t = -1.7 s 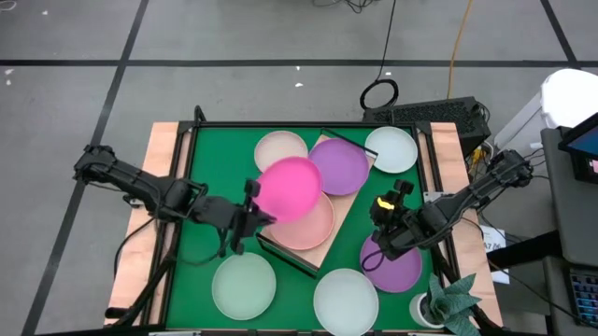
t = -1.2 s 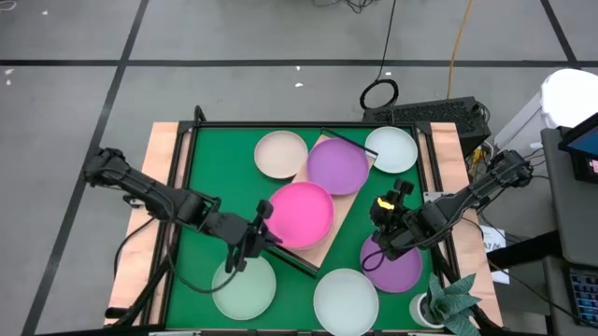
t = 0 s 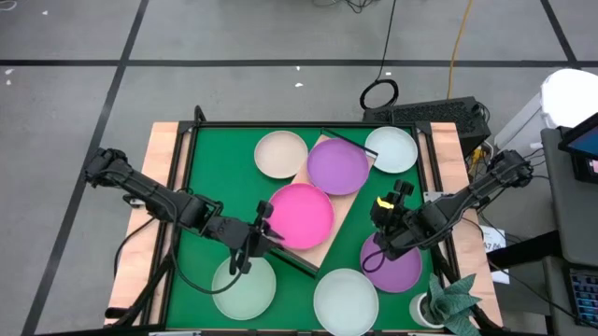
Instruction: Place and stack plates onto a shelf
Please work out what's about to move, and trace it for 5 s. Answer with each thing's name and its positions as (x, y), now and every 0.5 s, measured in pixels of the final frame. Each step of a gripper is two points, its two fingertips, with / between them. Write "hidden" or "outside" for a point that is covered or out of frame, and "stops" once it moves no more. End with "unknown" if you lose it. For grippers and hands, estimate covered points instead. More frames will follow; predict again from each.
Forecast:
robot's left gripper: (284, 240)/(281, 246) (282, 226)/(280, 234) (261, 197)/(261, 205) (258, 191)/(258, 199) stops
robot's right gripper: (373, 208)/(377, 198) (374, 205)/(378, 196) (382, 190)/(386, 182) (387, 180)/(389, 174) (395, 170)/(397, 163) (384, 169)/(388, 162) (385, 171)/(390, 162) (378, 170)/(383, 161) (381, 168)/(387, 160) (383, 163)/(393, 159) (387, 169)/(397, 165)

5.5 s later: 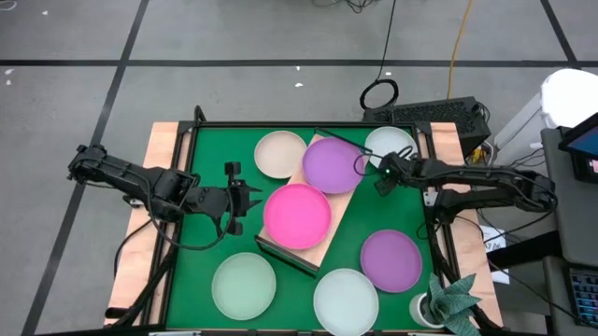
pale blue plate: (391, 149) (393, 150) (396, 146) (400, 142) (399, 135) (395, 125) (385, 119) (357, 130) (343, 147) (336, 159) (336, 163)
robot's right gripper: (384, 173)/(392, 167) (386, 175)/(391, 171) (387, 167)/(388, 167) (384, 163)/(384, 163) (382, 156)/(382, 156) (381, 146)/(381, 146) (373, 143)/(373, 143) (343, 163)/(343, 163) (328, 182)/(328, 182) (334, 189)/(334, 188) (334, 192)/(334, 192)

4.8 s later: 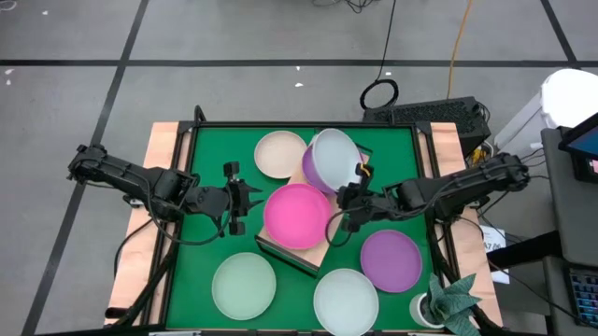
robot's left gripper: (263, 191)/(264, 200) (263, 191)/(264, 200) (263, 191)/(264, 200) (262, 191)/(263, 200) (263, 191)/(264, 200) (263, 191)/(264, 200) (263, 191)/(264, 200) (262, 192)/(263, 200) (259, 190)/(260, 198) (253, 178)/(254, 185) (247, 166)/(248, 173)
robot's right gripper: (335, 190)/(335, 190) (334, 193)/(334, 191) (332, 194)/(333, 190) (354, 197)/(355, 194) (363, 195)/(364, 191) (357, 191)/(358, 188) (353, 192)/(354, 189) (356, 199)/(357, 196) (357, 213)/(358, 209) (358, 219)/(359, 215) (359, 219)/(359, 216)

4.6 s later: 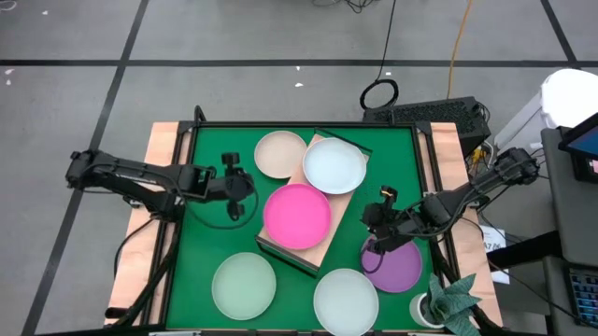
beige plate: (280, 154) (280, 154) (280, 154) (280, 154) (280, 154) (280, 154) (280, 154) (278, 159) (274, 161) (266, 152) (258, 146)
robot's left gripper: (251, 175)/(252, 183) (246, 161)/(248, 168) (246, 150)/(249, 156) (244, 144)/(250, 148) (249, 152)/(254, 154) (250, 154)/(256, 156) (253, 154)/(258, 156) (251, 154)/(253, 155) (253, 154)/(253, 154) (244, 136)/(245, 137) (234, 132)/(234, 132)

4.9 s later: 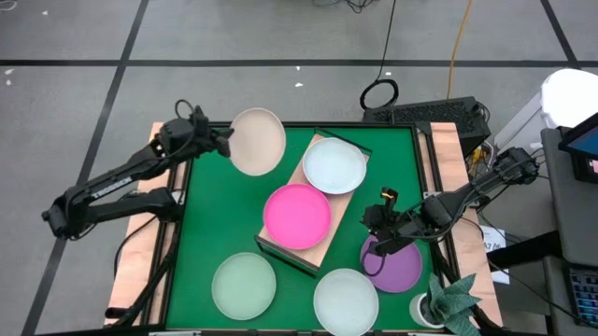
beige plate: (257, 142) (262, 161) (268, 180) (276, 192) (285, 201) (294, 209) (298, 214) stops
robot's left gripper: (233, 130)/(233, 130) (243, 144)/(243, 144) (249, 157)/(249, 158) (271, 169)/(271, 169) (282, 180)/(283, 181) (282, 183)/(282, 185) (282, 184)/(282, 186) (281, 179)/(284, 187) (273, 169)/(275, 179) stops
robot's right gripper: (359, 221)/(360, 217) (359, 221)/(359, 217) (357, 222)/(357, 218) (357, 222)/(358, 218) (359, 222)/(359, 218) (359, 222)/(359, 218) (359, 222)/(359, 218) (357, 226)/(358, 222) (365, 261)/(366, 257) (378, 296)/(378, 288) (384, 299)/(384, 291)

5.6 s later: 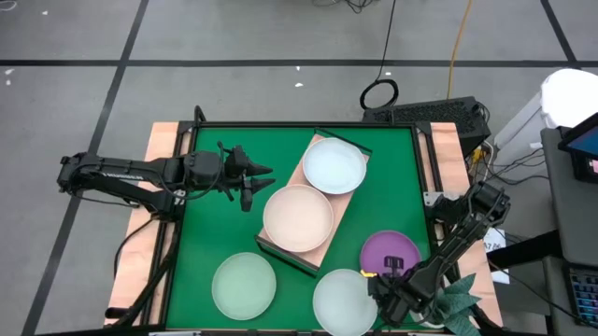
purple plate: (391, 260) (390, 252) (390, 243) (389, 229) (380, 210) (357, 187) (338, 167) (333, 161) (333, 163) stops
robot's right gripper: (382, 295)/(382, 290) (384, 285)/(384, 284) (386, 274)/(386, 274) (387, 259)/(387, 259) (378, 242)/(378, 242) (361, 219)/(361, 219) (339, 197)/(339, 197) (338, 188)/(338, 188) (338, 189)/(338, 189) (338, 192)/(337, 187) (343, 202)/(343, 195)

